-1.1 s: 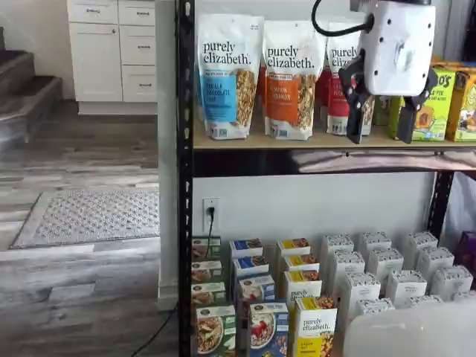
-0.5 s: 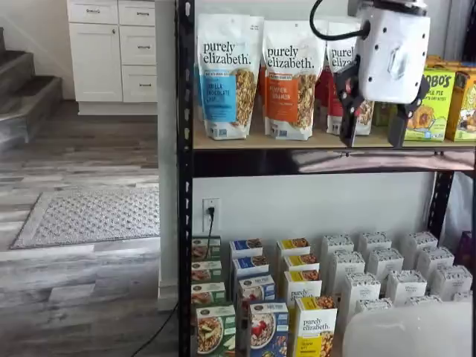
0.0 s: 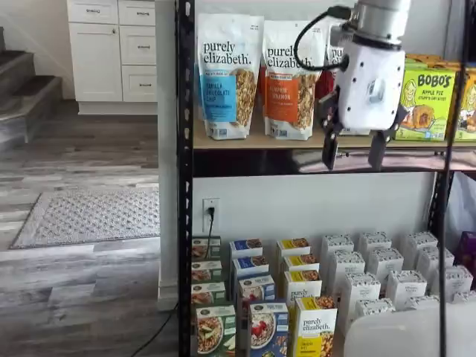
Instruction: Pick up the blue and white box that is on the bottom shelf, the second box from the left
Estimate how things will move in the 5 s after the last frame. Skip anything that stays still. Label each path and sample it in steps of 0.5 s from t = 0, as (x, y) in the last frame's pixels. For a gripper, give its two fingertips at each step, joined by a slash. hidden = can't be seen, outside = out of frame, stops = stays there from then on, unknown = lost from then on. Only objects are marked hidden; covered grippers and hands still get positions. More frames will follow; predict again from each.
robot gripper: (329, 168)/(376, 168) (312, 199)/(356, 200) (298, 235)/(341, 234) (285, 261)/(326, 259) (276, 278)/(316, 276) (270, 293)/(308, 291) (265, 308)/(302, 305) (265, 311)/(301, 308) (266, 314)/(300, 311) (264, 317)/(297, 314) (260, 320)/(293, 316)

